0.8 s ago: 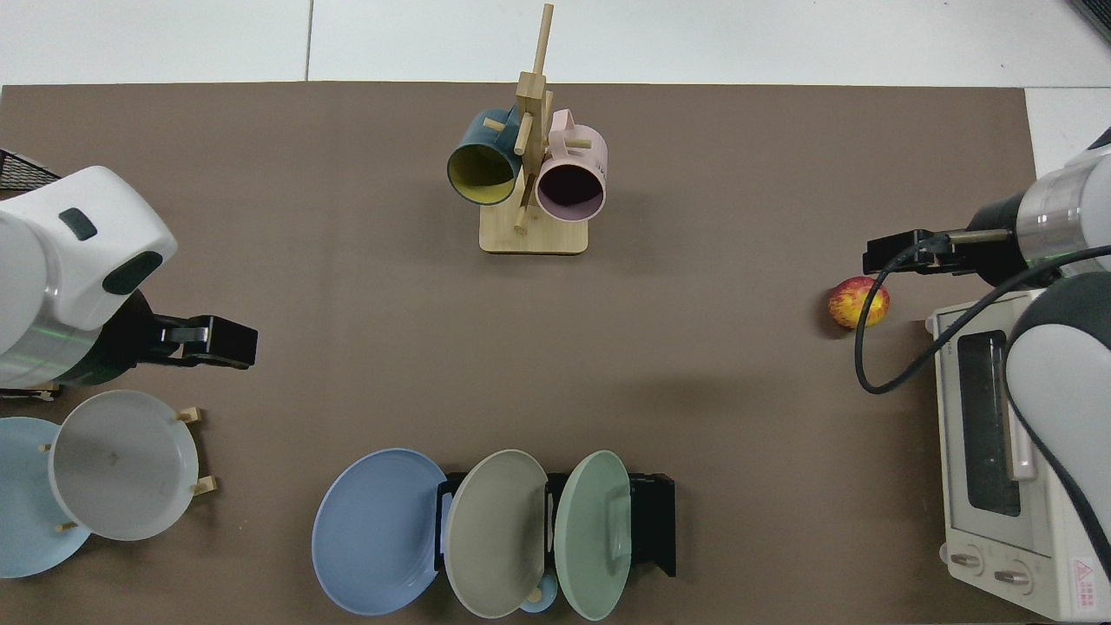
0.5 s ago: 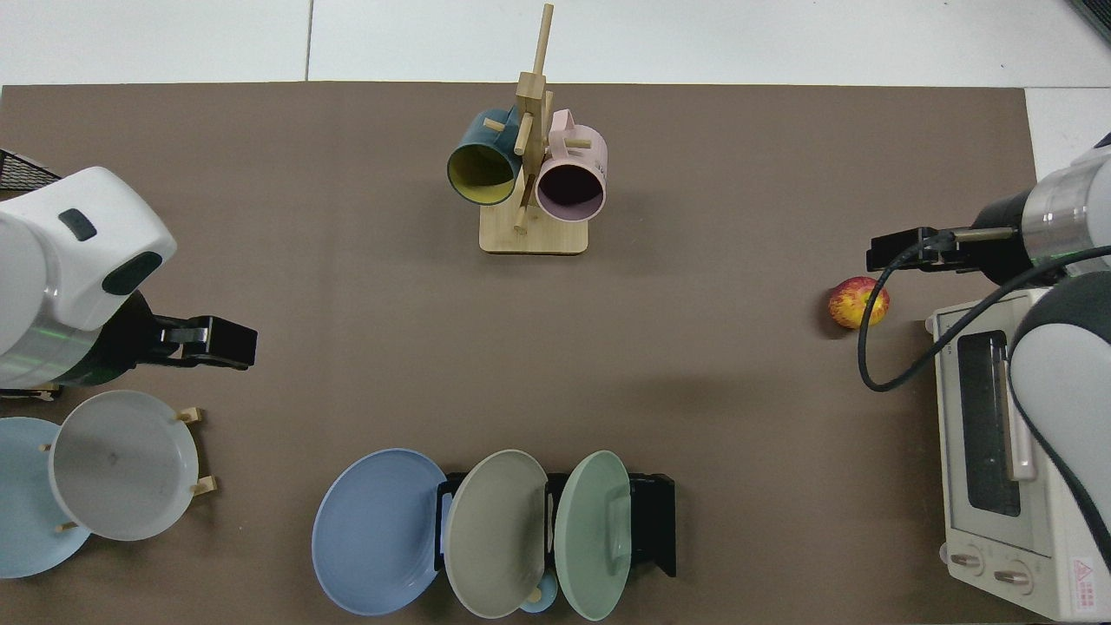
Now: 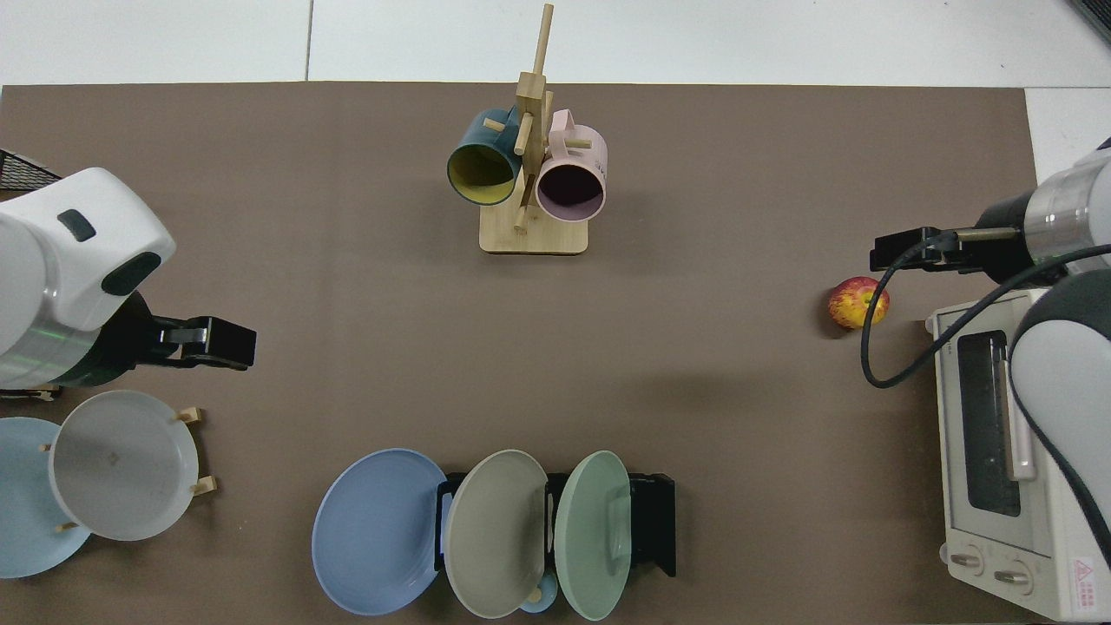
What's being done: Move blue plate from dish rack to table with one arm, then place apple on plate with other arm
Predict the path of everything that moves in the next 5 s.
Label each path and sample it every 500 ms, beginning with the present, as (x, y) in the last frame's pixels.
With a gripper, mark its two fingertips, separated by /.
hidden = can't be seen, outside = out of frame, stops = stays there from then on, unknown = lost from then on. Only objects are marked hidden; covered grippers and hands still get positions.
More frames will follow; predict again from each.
blue plate: (380, 531) (380, 531) (380, 531) (379, 532) (365, 532) (340, 490) (390, 390) (463, 338) (503, 346) stops
red-yellow apple: (858, 302) (858, 302) (858, 302) (858, 302) (861, 299) (884, 281) (912, 280) (921, 296) (863, 306) (762, 313) (670, 326)
robot's left gripper: (247, 381)/(143, 381) (297, 483)/(213, 469) (347, 498)/(278, 489) (371, 508)/(322, 500) (326, 517)/(317, 515) (275, 486)/(266, 484) (340, 373)/(333, 374) (418, 332)/(411, 334) (456, 344)/(449, 345) (459, 358)/(424, 357) (382, 337)/(314, 323)
robot's right gripper: (941, 263)/(863, 261) (930, 272)/(861, 273) (903, 287)/(839, 290) (886, 302)/(826, 306) (875, 306)/(827, 310) (901, 287)/(849, 291) (938, 276)/(877, 282) (942, 303)/(877, 309) (882, 312)/(818, 314) (779, 320)/(718, 321) (698, 330)/(642, 328)

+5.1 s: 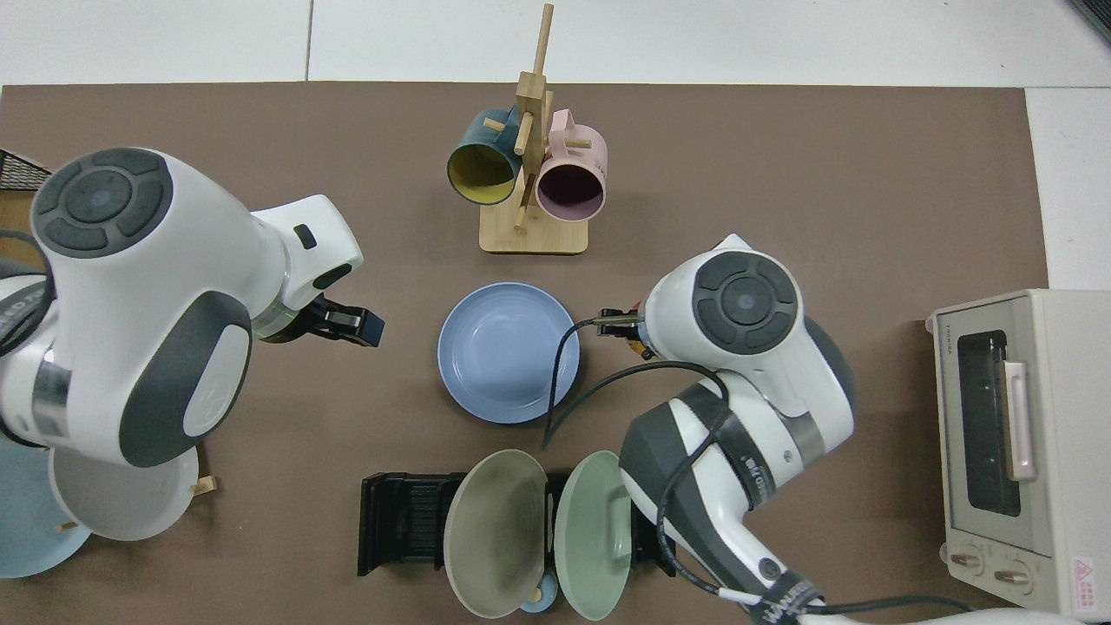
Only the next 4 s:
red-yellow apple: (651, 330) hidden hidden (505, 365) stops
robot's left gripper: (366, 337)/(294, 321) (291, 354)/(197, 337) (274, 356)/(178, 339) (274, 338)/(177, 319) (273, 344)/(176, 325) (272, 343)/(175, 325) (269, 342)/(171, 325) (255, 339)/(157, 324) (252, 339)/(154, 324)
robot's right gripper: (681, 332)/(625, 329) (580, 362)/(530, 352) (543, 375)/(495, 368) (540, 369)/(480, 359) (544, 325)/(477, 323) (644, 270)/(573, 274) (806, 252)/(725, 262) (965, 253)/(880, 264) (978, 278)/(894, 286)

